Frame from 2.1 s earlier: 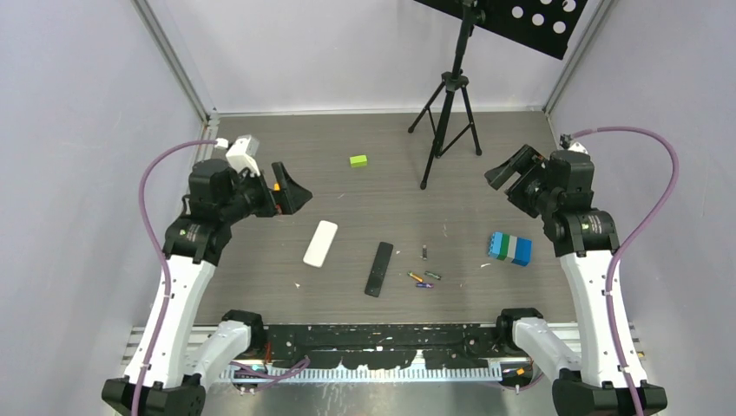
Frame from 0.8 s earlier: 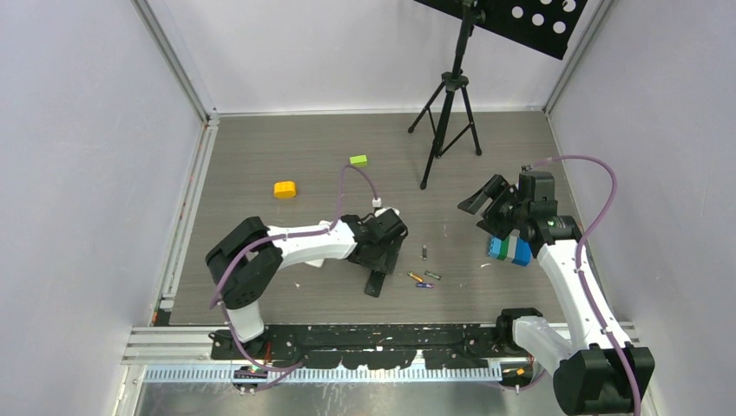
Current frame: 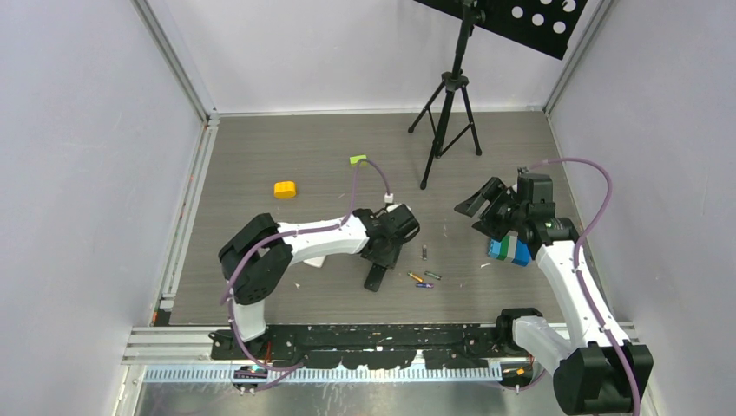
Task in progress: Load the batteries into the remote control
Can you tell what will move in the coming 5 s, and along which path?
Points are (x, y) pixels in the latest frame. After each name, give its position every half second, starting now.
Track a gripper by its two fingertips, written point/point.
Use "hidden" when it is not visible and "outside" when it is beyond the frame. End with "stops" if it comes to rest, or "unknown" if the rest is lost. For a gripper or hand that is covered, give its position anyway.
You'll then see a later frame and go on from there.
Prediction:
black remote control: (381, 264) (388, 256) (391, 247) (396, 228) (395, 227) (395, 227) (398, 237) (395, 235) (390, 233) (384, 225) (379, 217)
black battery cover: (374, 282) (378, 273) (379, 263) hidden hidden (412, 218) (419, 228) (416, 228) (412, 228) (405, 219) (399, 209)
robot's left gripper: (376, 259)/(388, 263) (392, 233)/(403, 238) (392, 239)/(401, 245) (380, 225)/(399, 244) (387, 232)/(388, 235) (385, 235)/(387, 238) (391, 251)/(392, 253) (390, 252)/(390, 254) (380, 247)/(380, 249) (372, 243)/(372, 245) (372, 234)/(372, 235)
robot's right gripper: (457, 208)/(473, 224) (400, 225)/(414, 237) (397, 221)/(399, 223) (406, 212)/(408, 215) (409, 217)/(412, 224) (419, 192)/(436, 209) (405, 215)/(417, 206) (405, 234)/(407, 229) (402, 229)/(402, 226) (398, 225)/(400, 219) (394, 211)/(400, 208)

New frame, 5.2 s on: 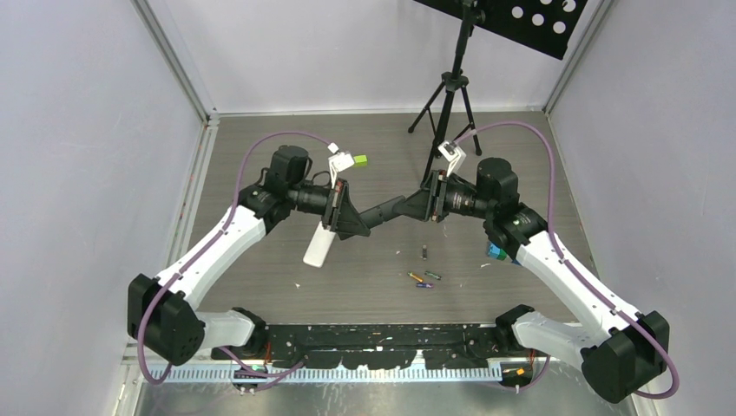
black remote control: (377, 214) (373, 210) (369, 207) (369, 208) (368, 209) (360, 215) (354, 221) (355, 226) (360, 226) (365, 230) (372, 217)
black battery cover: (397, 206) (392, 201) (388, 197) (388, 198) (388, 199) (388, 198) (394, 207) (399, 227) stops
robot's left gripper: (370, 230)/(370, 232) (366, 226)/(367, 227) (364, 222)/(365, 223) (364, 223)/(365, 224) (364, 224)/(365, 224) (363, 225)/(364, 225) (353, 232)/(356, 232) (353, 237)/(355, 237) (357, 238)/(359, 239) (363, 245)/(364, 245) (360, 217)/(371, 224)
robot's right gripper: (396, 207)/(401, 206) (396, 203)/(399, 202) (396, 201)/(401, 201) (391, 198)/(400, 199) (392, 197)/(395, 198) (392, 199)/(392, 199) (402, 203)/(402, 203) (402, 219)/(419, 226) (387, 217)/(398, 217) (380, 224)/(382, 224) (382, 214)/(383, 214)

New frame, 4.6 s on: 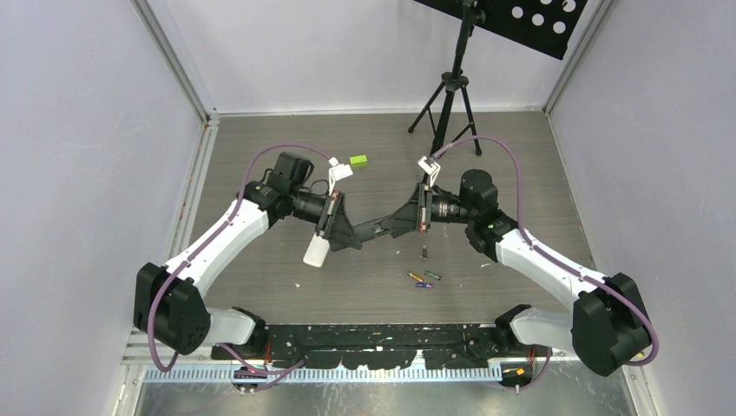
black remote control: (366, 231) (372, 212) (371, 167) (355, 159) (348, 168) (346, 188) (366, 226) (367, 234) (367, 234) (365, 224) (366, 217)
black battery: (424, 252) (424, 252) (424, 252) (424, 252) (424, 252) (424, 252) (424, 252) (424, 252) (424, 252) (405, 217) (385, 221)
robot's left gripper: (363, 245)/(363, 246) (359, 208)/(370, 215) (356, 155)/(360, 152) (350, 142)/(350, 140) (346, 151)/(346, 151) (349, 173)/(348, 173) (374, 210)/(374, 211) (377, 222)/(378, 222) (377, 222)/(378, 223) (373, 212)/(375, 213) (373, 202)/(375, 202)
robot's right gripper: (381, 225)/(381, 225) (383, 209)/(384, 209) (400, 165)/(400, 166) (373, 167)/(373, 168) (370, 170)/(376, 178) (395, 195)/(411, 197) (416, 240)/(435, 243) (421, 247)/(430, 248) (425, 245)/(425, 245) (406, 203)/(407, 203) (379, 208)/(380, 207)

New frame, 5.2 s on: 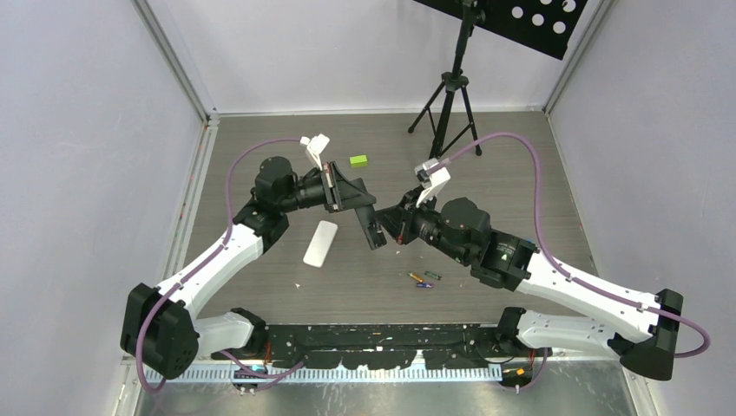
black remote control: (367, 214) (366, 204) stops
robot's left gripper: (374, 198)/(375, 198) (373, 187)/(374, 187) stops
robot's right gripper: (376, 212)/(377, 212) (377, 211)/(378, 211) (376, 215)/(377, 214) (373, 216)/(374, 216) (372, 213)/(373, 213) (372, 215)/(375, 213) (367, 215)/(372, 212) stops

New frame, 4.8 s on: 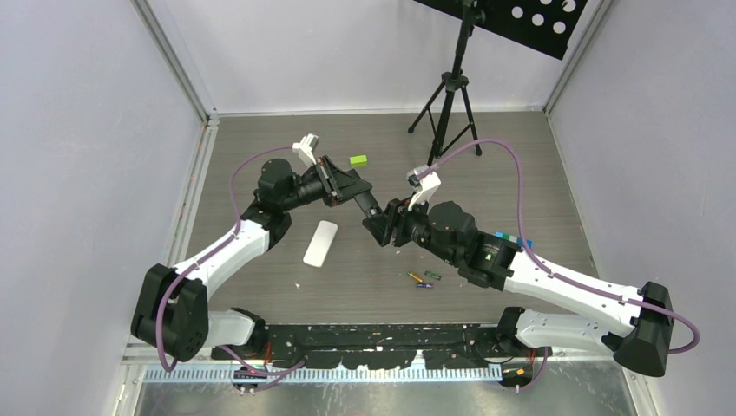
black remote control: (367, 202) (366, 202) (367, 197) (368, 192) (368, 190) (367, 186) (367, 187) (368, 190) (370, 192) (365, 193) (359, 209)
black battery: (375, 217) (375, 217) hidden hidden hidden hidden hidden (377, 206) (379, 207) (371, 210) (363, 229)
robot's left gripper: (370, 187)/(371, 185) (371, 187)/(372, 185) (370, 179)/(371, 177) (369, 174)/(370, 173) (370, 172)/(370, 171) (369, 169)/(369, 167) (370, 171)/(371, 169) (373, 174)/(373, 173) (375, 175)/(375, 173) (374, 175)/(374, 173) (369, 194)/(370, 194)
robot's right gripper: (366, 219)/(382, 212) (378, 211)/(405, 205) (380, 209)/(397, 222) (369, 197)/(379, 215) (367, 197)/(373, 209) (368, 194)/(369, 197) (368, 193)/(374, 206) (381, 196)/(384, 201) (385, 205)/(389, 206) (375, 209)/(380, 208) (395, 209)/(412, 209)

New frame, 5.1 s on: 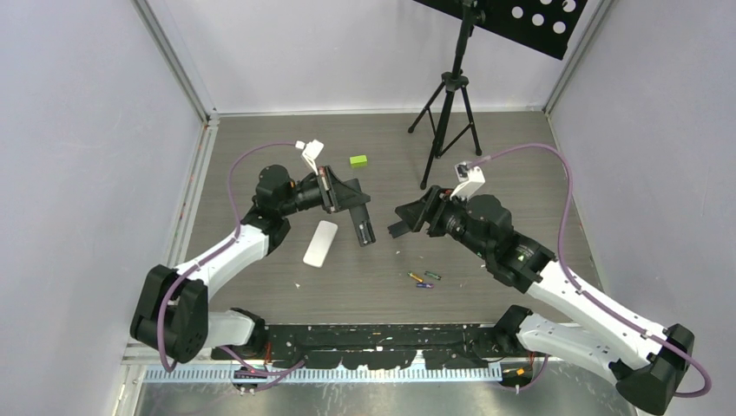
black remote control: (359, 211) (353, 226) (351, 232) (349, 234) (346, 234) (345, 233) (344, 231) (344, 226) (354, 218) (358, 215) (360, 212)
black battery: (362, 231) (356, 245) (352, 252) (351, 254) (349, 254) (348, 252) (347, 250) (348, 246) (357, 238) (359, 235) (362, 231)
orange battery: (415, 277) (415, 277) (415, 277) (415, 277) (412, 268) (411, 263) stops
robot's left gripper: (368, 197)/(369, 197) (363, 214)/(364, 215) (362, 217)/(363, 218) (360, 219)/(361, 220) (357, 219)/(358, 220) (354, 216)/(356, 216) (354, 215)/(356, 215) (354, 210)/(356, 211) (365, 205)/(366, 205) (369, 202)/(370, 202) (370, 198)/(371, 198)
robot's right gripper: (398, 208)/(416, 209) (409, 251)/(428, 250) (404, 277)/(419, 270) (412, 274)/(418, 271) (410, 264)/(413, 263) (404, 248)/(418, 250) (423, 257)/(441, 257) (429, 261)/(444, 261) (426, 273)/(441, 271) (428, 274)/(439, 272) (435, 278)/(442, 278)

